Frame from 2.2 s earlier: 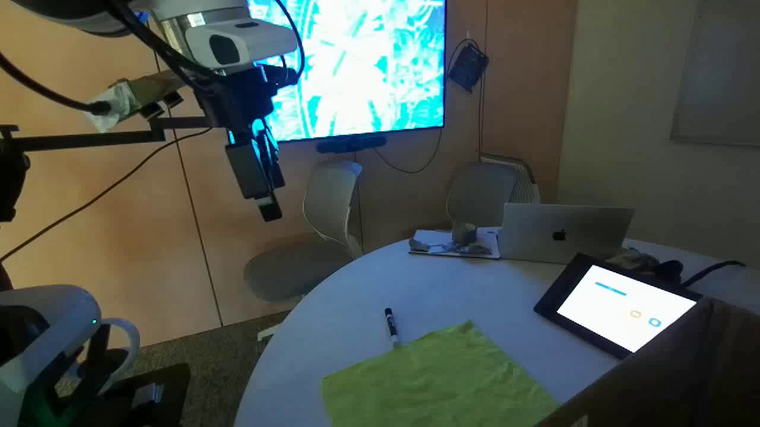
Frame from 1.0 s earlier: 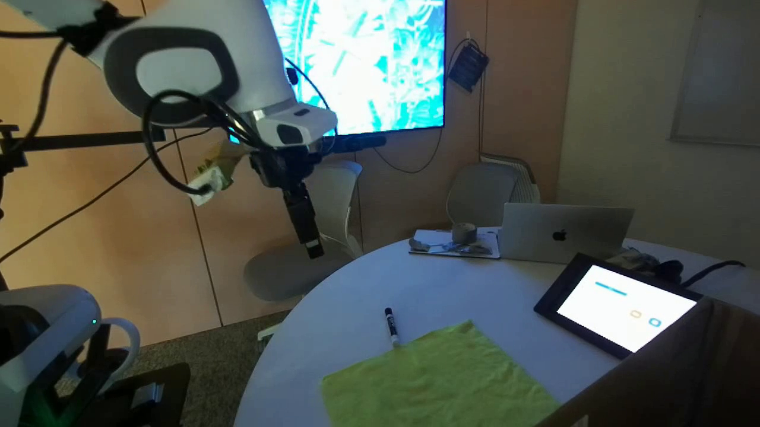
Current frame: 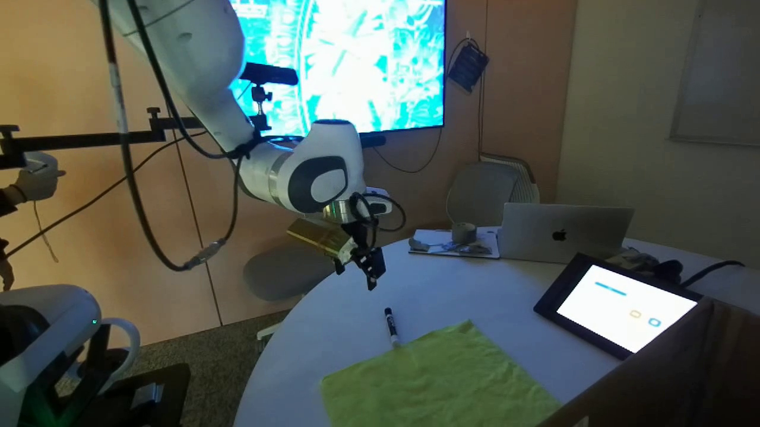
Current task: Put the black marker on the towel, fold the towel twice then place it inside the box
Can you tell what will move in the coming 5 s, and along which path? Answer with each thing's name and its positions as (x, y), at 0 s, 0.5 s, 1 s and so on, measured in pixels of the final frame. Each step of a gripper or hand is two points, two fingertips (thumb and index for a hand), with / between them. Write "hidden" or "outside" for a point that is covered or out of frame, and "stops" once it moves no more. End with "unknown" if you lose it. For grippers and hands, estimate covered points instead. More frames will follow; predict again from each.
black marker: (391, 326) (391, 326) (391, 326) (391, 326) (391, 326) (391, 326) (393, 326) (393, 322) (391, 315) (389, 307) (394, 324)
hand holding a controller on the right: (47, 164)/(65, 173) (47, 175)/(66, 185) (49, 186)/(67, 196) (55, 196)/(72, 204) (57, 203)/(74, 210) (55, 203)/(72, 210) (47, 195)/(66, 202) outside outside outside outside
gripper: (372, 286)/(343, 273) (381, 307)/(346, 298) (392, 317)/(356, 312) (398, 324)/(362, 320) (407, 332)/(371, 328) (416, 332)/(380, 328) (412, 331)/(385, 328) (400, 327)/(391, 326) (398, 325)/(389, 324) (396, 311)/(388, 309) (394, 319)/(386, 316)

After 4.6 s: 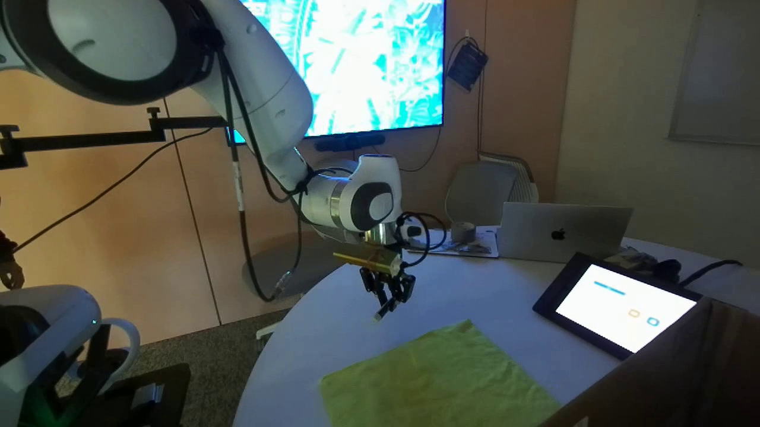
black marker: (388, 306) (396, 328) (408, 356) (417, 390) (417, 406) (418, 411) stops
gripper: (394, 310)/(386, 308) (395, 325)/(388, 321) (417, 362)/(411, 355) (427, 400)/(421, 391) (423, 419)/(418, 410) (426, 419)/(419, 406) (435, 422)/(416, 389) outside/(407, 397) outside outside outside

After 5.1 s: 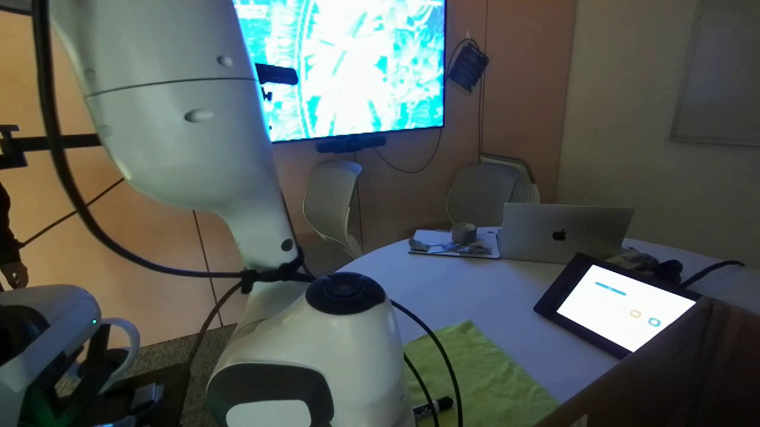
yellow-green towel: (432, 395) (432, 395) (431, 395) (431, 395) (430, 395) (427, 391) (422, 385) (410, 375) (399, 367) stops
gripper: outside outside outside outside outside outside/(413, 422) (391, 379)/(391, 372) (359, 381)/(358, 375) (348, 375)/(347, 370) (346, 362)/(341, 343) (356, 338)/(344, 305)

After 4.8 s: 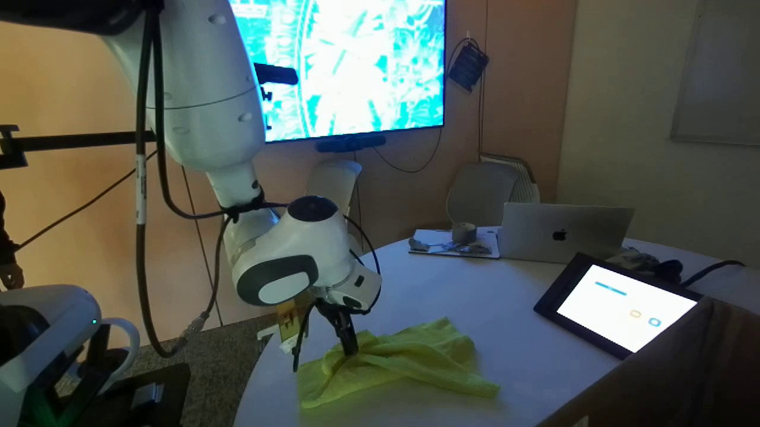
gripper: (350, 348)/(340, 319) (369, 331)/(357, 297) (421, 352)/(411, 312) (453, 383)/(445, 339) (451, 393)/(446, 352) (453, 397)/(451, 373) (455, 386)/(454, 378) (451, 359)/(450, 355) (436, 324)/(435, 321) (409, 317)/(407, 309) (404, 329)/(395, 304)

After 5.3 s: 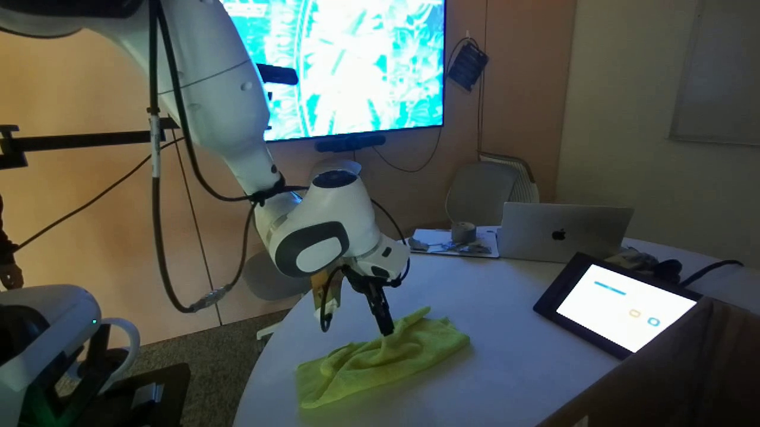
yellow-green towel: (382, 358) (382, 358) (382, 358) (382, 358) (383, 358) (384, 358) (390, 353) (400, 345) (409, 338) (417, 338) (424, 342)
gripper: (389, 331)/(377, 301) (351, 353)/(342, 319) (328, 387)/(322, 349) (321, 413)/(318, 373) (318, 415)/(315, 389) (321, 404)/(320, 399) (327, 387)/(326, 382) (344, 354)/(343, 350) (372, 321)/(370, 317) (393, 320)/(392, 317) (412, 330)/(411, 327)

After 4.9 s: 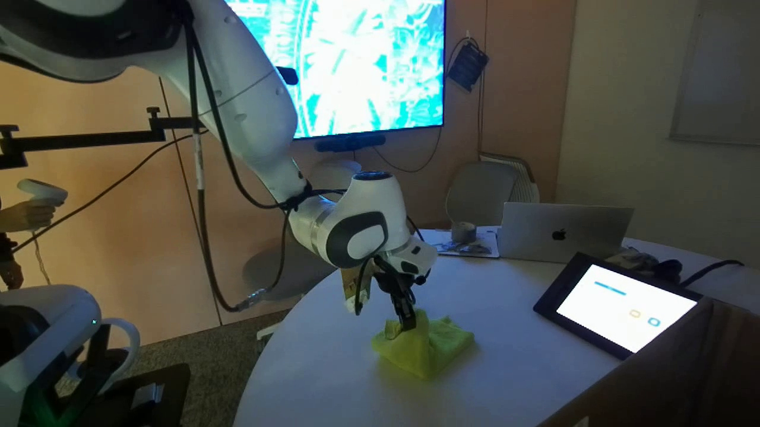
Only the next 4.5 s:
yellow-green towel: (423, 342) (429, 344) (430, 343) (430, 343) (430, 343) (431, 343) (434, 343) (438, 340) (443, 332) (448, 323)
hand holding a controller on the right: (39, 198)/(56, 208) (30, 183)/(52, 185) outside outside (10, 184)/(27, 188) (21, 199)/(41, 201) (22, 211)/(40, 219) (23, 219)/(39, 230) outside outside
gripper: (408, 330)/(406, 326) (422, 331)/(417, 319) (424, 320)/(414, 295) (414, 316)/(400, 292) (415, 338)/(393, 316) (419, 348)/(397, 326) (427, 354)/(406, 331) (431, 357)/(414, 337) (432, 352)/(424, 344) (439, 336)/(433, 329)

